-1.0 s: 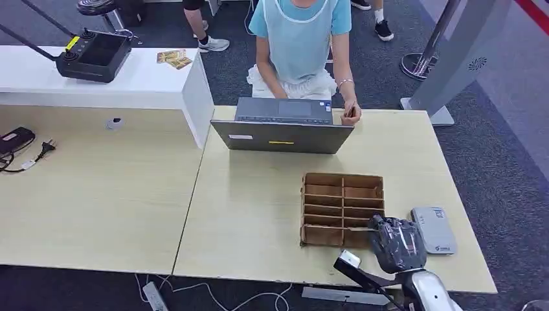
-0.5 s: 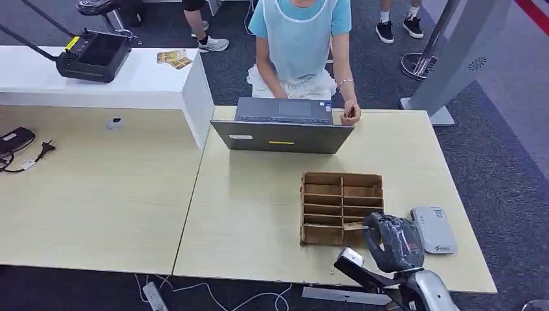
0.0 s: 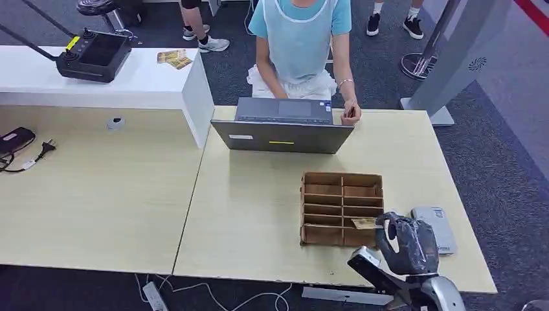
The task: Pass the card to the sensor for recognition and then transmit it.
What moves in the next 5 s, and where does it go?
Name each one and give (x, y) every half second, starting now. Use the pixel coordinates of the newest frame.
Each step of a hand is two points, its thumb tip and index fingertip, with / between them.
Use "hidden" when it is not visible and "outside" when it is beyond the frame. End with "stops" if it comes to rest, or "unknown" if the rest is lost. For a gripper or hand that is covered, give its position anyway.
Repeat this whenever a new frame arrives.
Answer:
gold printed card: (366, 223) (366, 219) (365, 206) (362, 178) (351, 144) (343, 105) (333, 84) hidden hidden (368, 67) (389, 72)
gold printed card: (352, 112) (352, 112) (352, 112) (352, 112) (352, 112) hidden hidden (356, 109) (361, 99) (361, 75) (373, 79)
robot hand: (379, 229)/(378, 222) (380, 227)/(379, 218) (380, 215)/(378, 206) (379, 188)/(377, 180) (369, 155)/(366, 145) (360, 113)/(358, 103) (342, 77)/(339, 67) (330, 52)/(327, 39) (344, 50)/(342, 37) (382, 69)/(384, 58) (401, 76)/(404, 67)
human hand on the right: (346, 115)/(347, 120) (346, 115)/(347, 120) (346, 115)/(347, 120) (346, 115)/(347, 120) (346, 115)/(347, 120) (346, 115)/(347, 120) (347, 114)/(348, 120) (349, 112)/(352, 119) (353, 105)/(364, 108) (355, 80)/(372, 72) (367, 82)/(385, 72)

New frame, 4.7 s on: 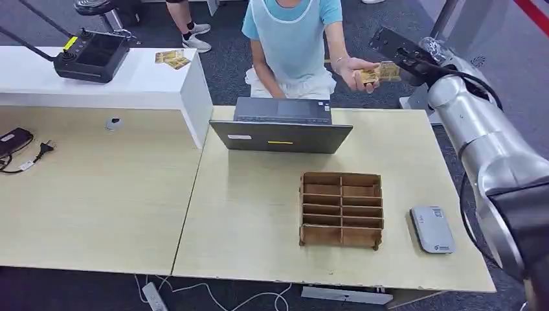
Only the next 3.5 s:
gold printed card: (388, 72) (390, 73) (392, 73) (394, 70) (399, 69) (380, 98) (370, 115) (368, 120)
gold printed card: (369, 76) (375, 81) (380, 85) (382, 82) (387, 81) (376, 102) (369, 116) (366, 122)
robot hand: (401, 76)/(403, 66) (401, 77)/(405, 67) (400, 79)/(407, 67) (398, 82)/(420, 50) (408, 82)/(451, 33) (443, 108)/(508, 56) (442, 148)/(510, 90) (418, 212)/(464, 144)
human hand on the left: (287, 101)/(286, 108) (287, 101)/(286, 108) (287, 101)/(286, 108) (287, 101)/(286, 108) (289, 101)/(287, 108) (289, 101)/(287, 108) (292, 95)/(290, 104) (293, 92)/(293, 104)
human hand on the right: (359, 84)/(379, 66) (373, 81)/(389, 76) (383, 78)/(395, 85) (382, 75)/(395, 84) (387, 74)/(402, 81) (368, 100)/(386, 107) (359, 116)/(377, 123) (357, 120)/(374, 127)

